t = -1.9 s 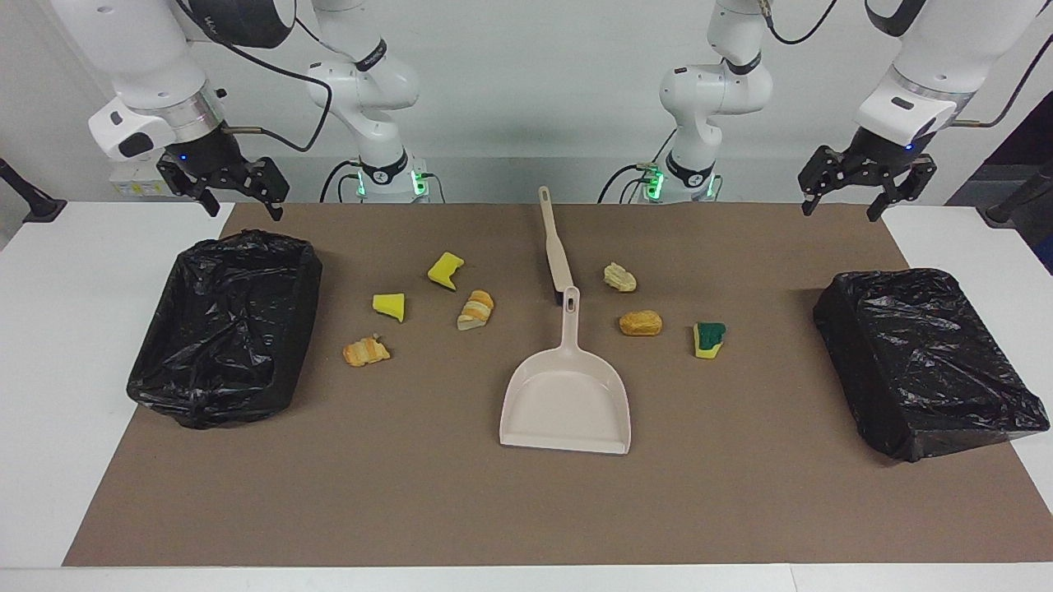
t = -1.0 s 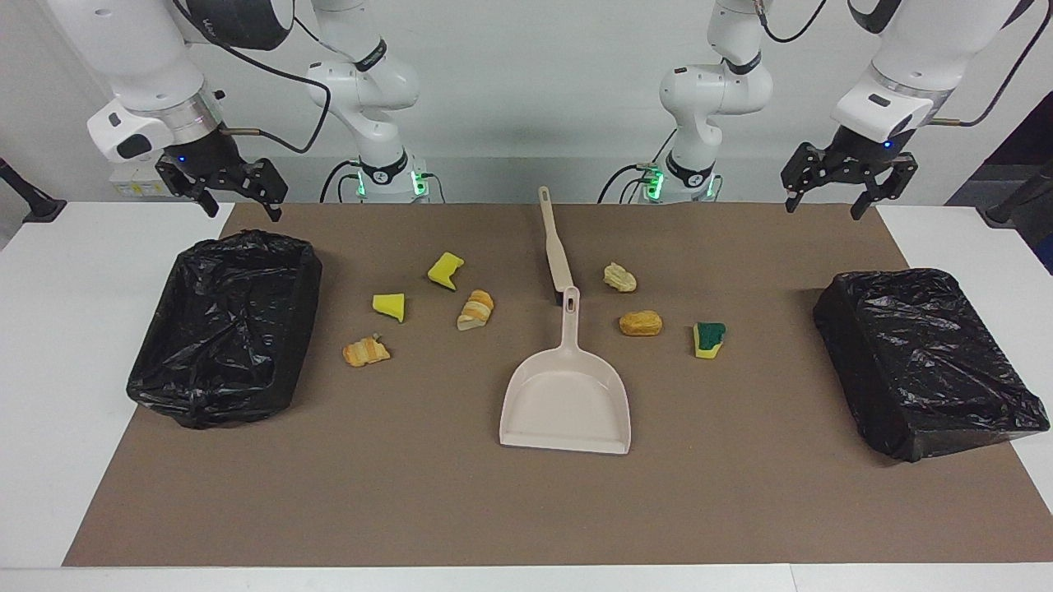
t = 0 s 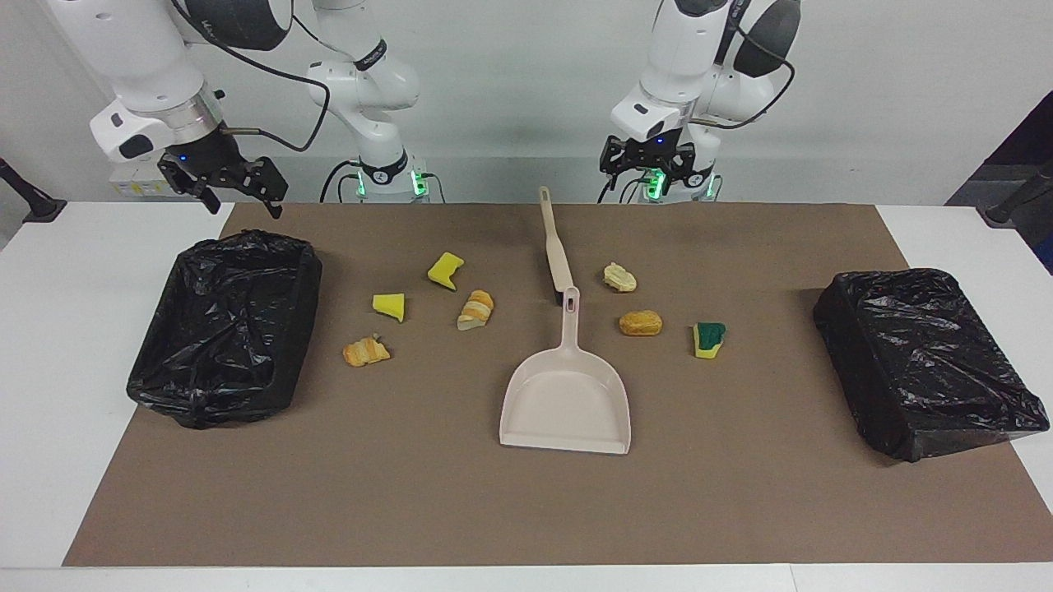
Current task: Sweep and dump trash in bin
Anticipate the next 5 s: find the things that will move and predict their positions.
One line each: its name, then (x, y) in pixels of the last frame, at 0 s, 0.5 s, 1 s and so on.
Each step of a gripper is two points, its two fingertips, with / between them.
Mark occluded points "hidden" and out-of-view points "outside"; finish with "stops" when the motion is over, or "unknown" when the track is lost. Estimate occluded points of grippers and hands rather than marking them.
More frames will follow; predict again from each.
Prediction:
beige hand brush: (555, 250) (555, 250) (555, 250) (555, 250) (592, 261) (627, 271) (724, 301) (765, 316) stops
robot's left gripper: (593, 195)/(640, 200) (542, 214)/(583, 216) (533, 220)/(567, 220) (545, 223)/(558, 223) (583, 229)/(594, 228) (676, 253)/(688, 253) (747, 269)/(759, 270) (757, 276)/(769, 277) stops
robot's right gripper: (232, 208)/(289, 212) (273, 230)/(328, 230) (349, 270)/(400, 274) (426, 274)/(475, 281) (486, 279)/(532, 290) (533, 285)/(577, 296) (549, 300)/(587, 308) (557, 310)/(585, 315) (557, 315)/(579, 318) (555, 317)/(571, 317) (491, 312)/(506, 307)

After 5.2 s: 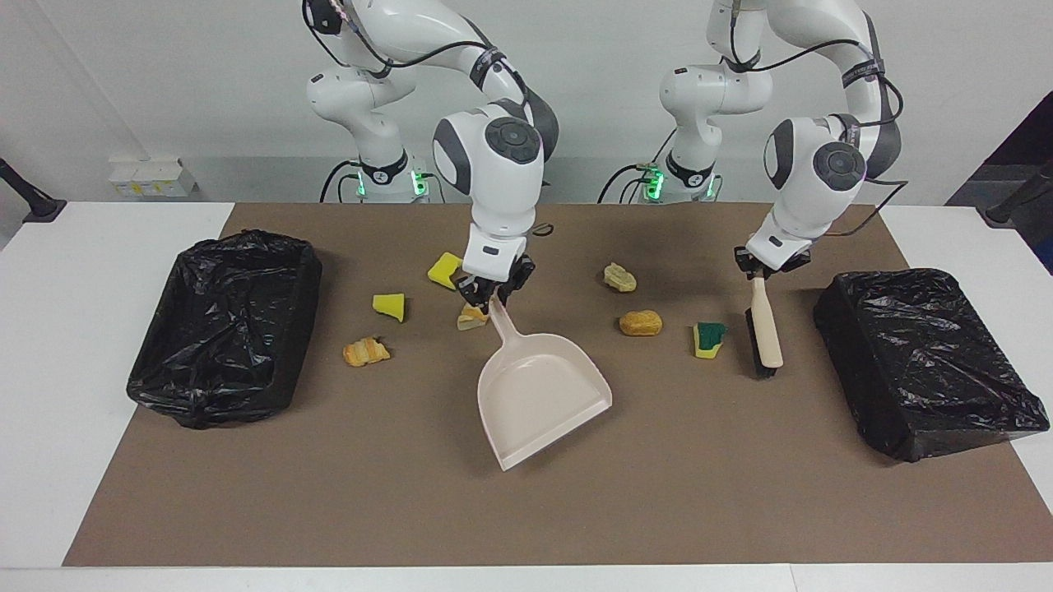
beige dustpan: (540, 388) (516, 365) (507, 339) (508, 327) (513, 321) (510, 321) (510, 321) (510, 321) (510, 321) (515, 323) (525, 328)
beige hand brush: (763, 319) (732, 312) (693, 308) (667, 285) (657, 253) (624, 253) (609, 271) (575, 283) (552, 269) (604, 283) (683, 324)
pale ridged bread piece: (619, 278) (619, 278) (619, 278) (619, 278) (619, 278) (619, 278) (598, 292) (556, 307) (525, 305) (532, 306) (544, 310)
golden brown bread roll: (640, 322) (639, 322) (637, 322) (610, 313) (607, 312) (607, 312) (591, 325) (568, 342) (559, 349) (562, 353) (570, 358)
green and yellow sponge piece: (709, 339) (696, 339) (673, 340) (637, 334) (633, 334) (633, 334) (631, 343) (629, 354) stops
robot's left gripper: (749, 276)/(761, 276) (725, 272)/(737, 272) (680, 269)/(692, 269) (651, 246)/(663, 245) (629, 219)/(639, 214) (589, 233)/(597, 227) (581, 258)/(591, 256) (557, 247)/(568, 248) (551, 228)/(562, 229) (625, 264)/(636, 263) (679, 287)/(691, 287)
robot's right gripper: (463, 317)/(476, 308) (429, 327)/(436, 314) (434, 326)/(436, 312) (436, 323)/(436, 310) (443, 315)/(443, 302) (441, 309)/(442, 296) (441, 309)/(442, 296) (441, 309)/(442, 296) (441, 308)/(443, 296) (448, 307)/(451, 294) (456, 312)/(459, 300)

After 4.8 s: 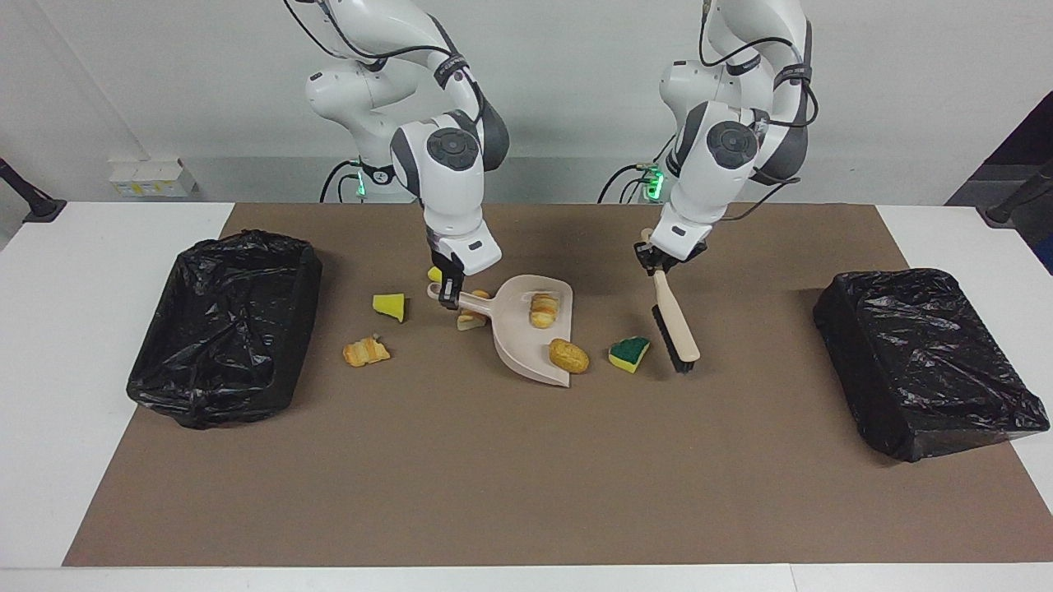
beige dustpan: (523, 327) (526, 329) (530, 329) (530, 330) (536, 332) (532, 338) (492, 343) (396, 339) (299, 321) (215, 293) (188, 278)
beige hand brush: (671, 314) (698, 336) (637, 339) (580, 312) (577, 295) (610, 283) (619, 271) (606, 239) (567, 231) (545, 227) (545, 227)
pale ridged bread piece: (543, 309) (546, 312) (551, 312) (547, 308) (539, 306) (530, 311) (490, 315) (398, 308) (306, 294) (227, 271) (245, 273)
golden brown bread roll: (568, 357) (572, 358) (576, 359) (549, 360) (549, 364) (544, 371) (499, 378) (399, 378) (307, 359) (229, 331) (241, 326)
green and yellow sponge piece: (629, 354) (629, 354) (615, 350) (560, 337) (553, 334) (551, 341) (510, 345) (414, 344) (323, 327) (243, 302) (267, 293)
robot's left gripper: (658, 277)/(669, 275) (676, 300)/(688, 300) (627, 300)/(638, 301) (572, 275)/(583, 277) (564, 258)/(575, 257) (596, 244)/(607, 243) (608, 231)/(619, 229) (593, 209)/(604, 208) (551, 201)/(561, 201) (533, 199)/(543, 199) (534, 203)/(550, 202)
robot's right gripper: (455, 310)/(458, 298) (457, 313)/(460, 300) (460, 311)/(464, 299) (460, 311)/(464, 298) (465, 315)/(469, 302) (458, 324)/(461, 311) (395, 328)/(400, 314) (303, 322)/(310, 307) (189, 307)/(198, 292) (100, 272)/(108, 258) (74, 254)/(79, 238)

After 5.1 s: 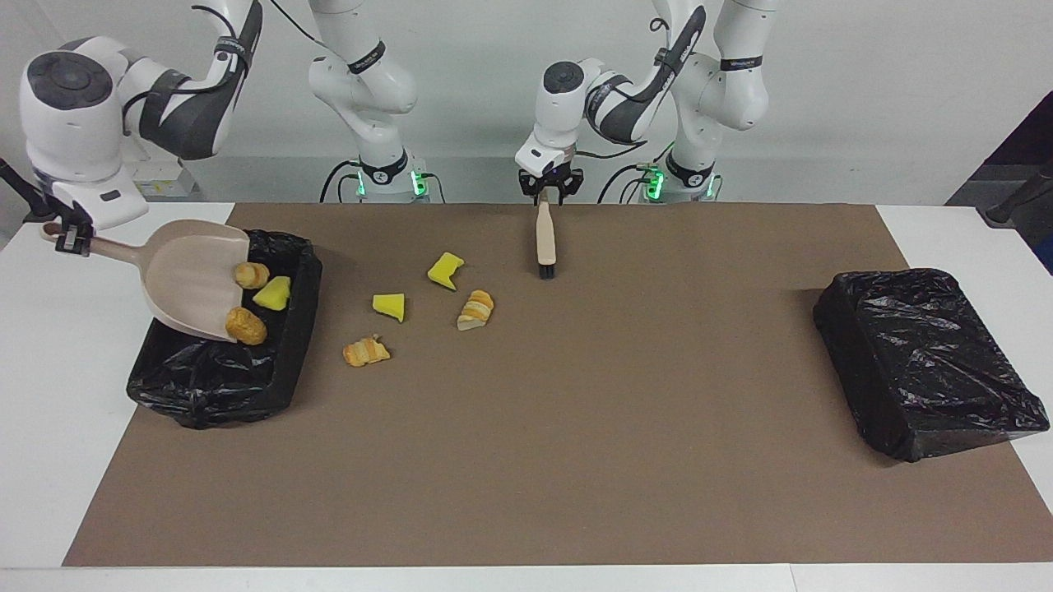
beige dustpan: (184, 276) (165, 263) (232, 276) (320, 299) (404, 324) (468, 347) (522, 365) (555, 377) stops
golden brown bread roll: (245, 326) (255, 313) hidden hidden (262, 311) stops
robot's left gripper: (534, 204)/(555, 204) (563, 227)/(603, 226) (645, 238)/(693, 240) (741, 209)/(797, 214) (770, 225)/(828, 230) (785, 223)/(846, 230) (783, 223)/(844, 231) (783, 223)/(844, 231) (785, 223)/(845, 231) (784, 223)/(844, 231) (769, 222)/(829, 232)
robot's right gripper: (80, 253)/(85, 237) (59, 232)/(66, 217) (106, 233)/(115, 218) (228, 249)/(241, 236) (343, 248)/(359, 239) (435, 266)/(452, 262) (512, 289)/(528, 288) (552, 304)/(570, 305) (532, 269)/(579, 270) (527, 216)/(568, 218) (531, 197)/(567, 200)

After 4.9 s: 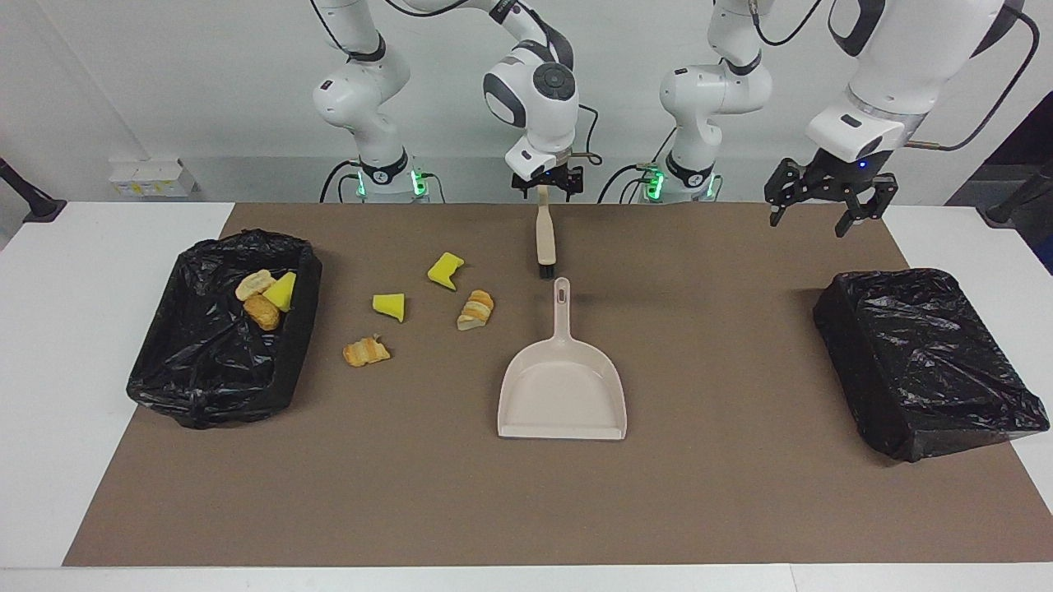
beige dustpan: (561, 381) (561, 381) (561, 381) (561, 381) (561, 381) (561, 383) (561, 386) (579, 357) (582, 345) (582, 325) (573, 316)
beige hand brush: (545, 227) (544, 227) (542, 228) (504, 234) (430, 260) (351, 313) (349, 338) (421, 320) (438, 304) (375, 287) (362, 280)
croissant piece: (365, 350) (365, 350) (365, 350) (365, 350) (365, 350) (366, 350) (368, 347) (437, 332) (460, 326) stops
robot's left gripper: (772, 222)/(833, 232) (737, 233)/(797, 246) (677, 255)/(733, 270) (610, 285)/(660, 298) (552, 304)/(598, 315) (541, 318)/(578, 324) (567, 327)/(582, 329) (611, 299)/(624, 306) (626, 293)/(636, 303) (632, 287)/(638, 300) (626, 289)/(630, 301)
robot's right gripper: (530, 197)/(568, 200) (538, 203)/(555, 205) (539, 204)/(549, 205) (479, 206)/(490, 207) (410, 241)/(422, 242) (336, 284)/(349, 284) (343, 304)/(356, 304) (412, 288)/(424, 288) (416, 257)/(428, 256) (366, 249)/(378, 249) (364, 247)/(376, 247)

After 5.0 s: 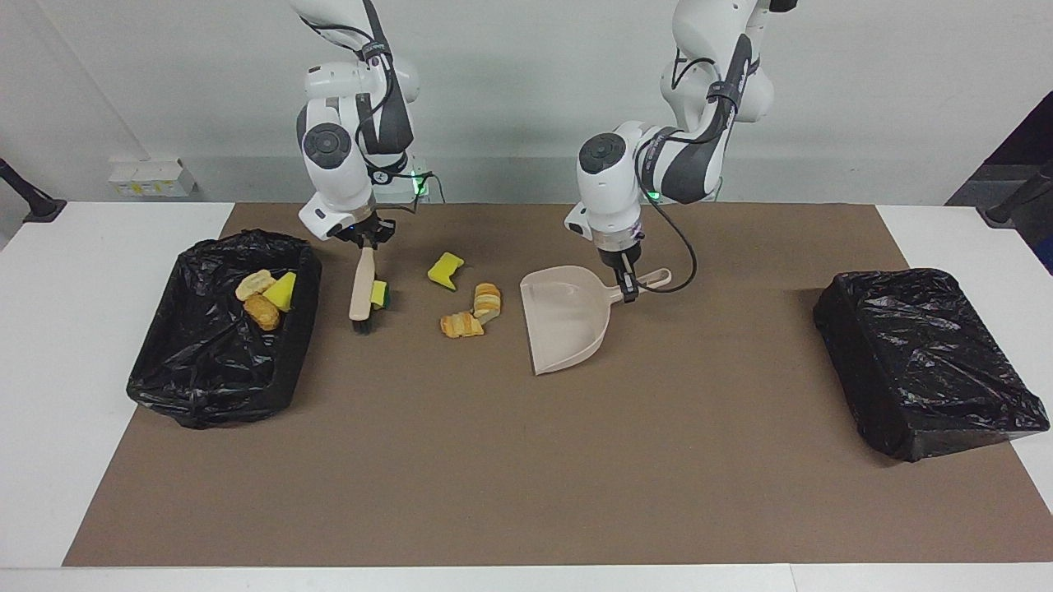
beige dustpan: (573, 316) (574, 317) (574, 317) (574, 315) (574, 312) (574, 309) (570, 300) stops
beige hand brush: (362, 280) (403, 281) (425, 284) (498, 288) (510, 273) (465, 252) (431, 241) (439, 241) (470, 247) (504, 251) (502, 249)
croissant piece: (462, 326) (462, 326) (462, 326) (525, 336) (557, 337) (561, 332) (555, 322) (550, 314) (551, 316) (553, 320) (556, 327)
orange striped bread piece: (487, 303) (487, 303) (487, 303) (556, 307) (585, 306) (585, 302) (579, 293) stops
small yellow sponge piece: (373, 293) (417, 294) (440, 296) (515, 302) (554, 305) (559, 304) (554, 295) (550, 288) (557, 293) (572, 304) (584, 316)
notched yellow sponge piece: (444, 270) (444, 270) (452, 268) (465, 266) (471, 265) (471, 265) (471, 265) (475, 266) (500, 277) (540, 295) (566, 311)
robot's right gripper: (364, 247)/(376, 247) (403, 249)/(414, 249) (460, 259)/(471, 259) (526, 255)/(537, 255) (520, 235)/(530, 233) (455, 214)/(466, 214) (425, 198)/(436, 200) (455, 214)/(465, 216) (514, 227)/(525, 226) (518, 221)/(529, 219) (479, 210)/(490, 208)

